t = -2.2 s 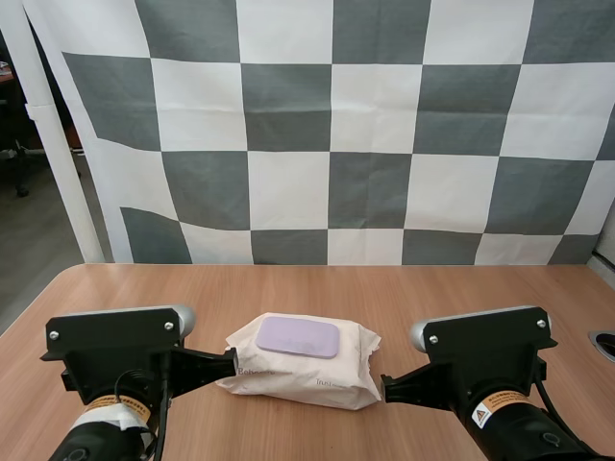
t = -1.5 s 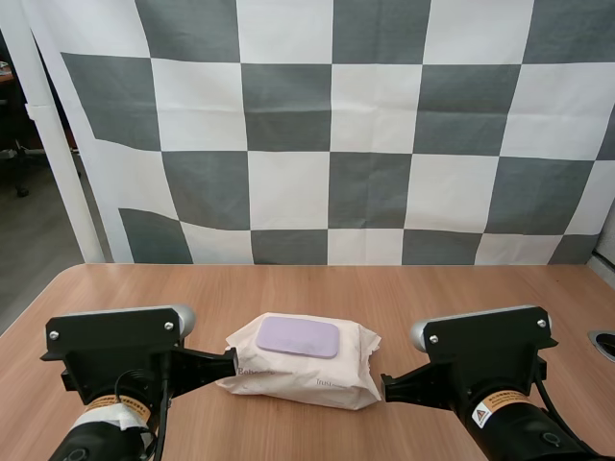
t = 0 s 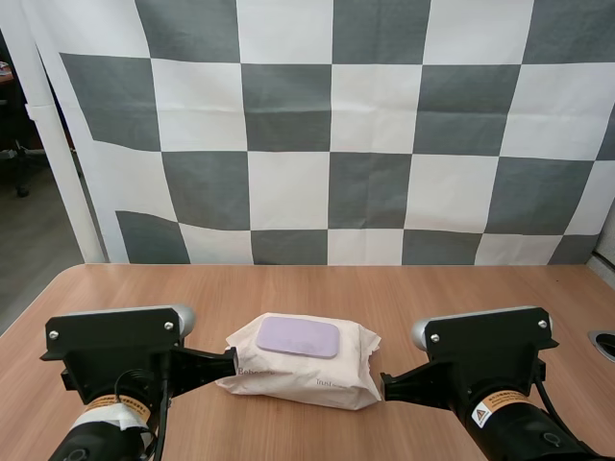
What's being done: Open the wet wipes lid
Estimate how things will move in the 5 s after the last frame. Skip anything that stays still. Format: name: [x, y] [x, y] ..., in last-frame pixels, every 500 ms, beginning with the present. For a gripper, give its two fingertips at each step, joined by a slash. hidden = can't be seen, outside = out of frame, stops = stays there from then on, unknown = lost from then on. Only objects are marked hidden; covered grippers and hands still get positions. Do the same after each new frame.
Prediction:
wet wipes pack with purple lid: [299, 360] [299, 360] [299, 360] [299, 360] [299, 360] [299, 360] [299, 360] [299, 361] [300, 362] [324, 357] [330, 355]
robot's left gripper: [180, 326]/[180, 326] [145, 267]/[145, 267] [103, 190]/[103, 190] [161, 233]/[161, 233] [179, 311]/[213, 342] [192, 330]/[220, 361] [195, 331]/[219, 360] [222, 340]/[247, 370] [234, 345]/[256, 374] [275, 363]/[284, 378] [290, 361]/[291, 363]
robot's right gripper: [434, 342]/[434, 342] [447, 284]/[447, 284] [484, 186]/[484, 186] [438, 234]/[438, 234] [404, 266]/[451, 226] [387, 280]/[426, 237] [374, 289]/[409, 248] [372, 288]/[407, 248] [374, 287]/[406, 244] [367, 297]/[397, 252] [350, 362]/[364, 310]

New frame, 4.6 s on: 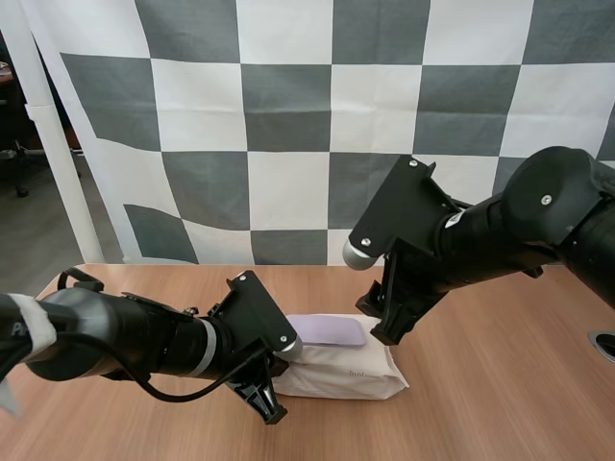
robot's left gripper: [278, 365]/[282, 372] [290, 361]/[291, 362] [295, 365]/[296, 366] [296, 366]/[297, 368] [297, 368]/[298, 369] [297, 367]/[298, 369] [298, 369]/[298, 370] [298, 371]/[298, 372] [297, 370]/[298, 372] [290, 367]/[290, 368] [289, 363]/[303, 400]
robot's right gripper: [367, 301]/[396, 255] [352, 366]/[362, 313] [348, 355]/[355, 309] [342, 341]/[347, 317] [345, 357]/[350, 331] [348, 337]/[348, 335] [348, 308]/[348, 307] [340, 284]/[340, 284] [335, 299]/[335, 299] [332, 311]/[332, 311] [357, 274]/[357, 274]

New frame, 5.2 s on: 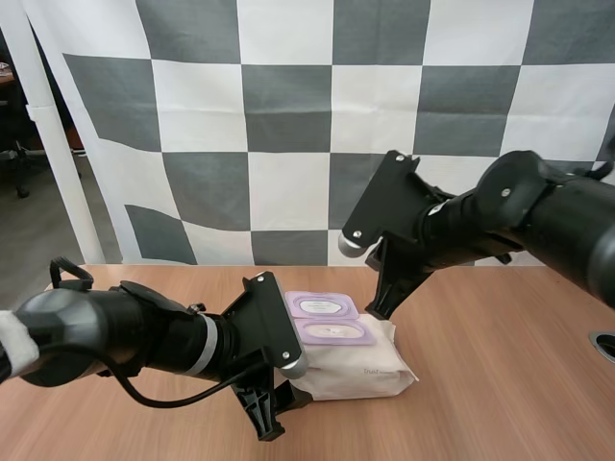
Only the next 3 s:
robot's left gripper: [290, 351]/[306, 401] [298, 298]/[311, 362] [293, 261]/[295, 266] [200, 271]/[200, 271] [191, 297]/[191, 297] [184, 328]/[184, 328] [180, 328]/[181, 328]
robot's right gripper: [374, 260]/[374, 260] [401, 217]/[401, 217] [417, 197]/[417, 197] [423, 246]/[423, 246] [435, 290]/[435, 290] [423, 339]/[423, 339] [436, 343]/[436, 343]

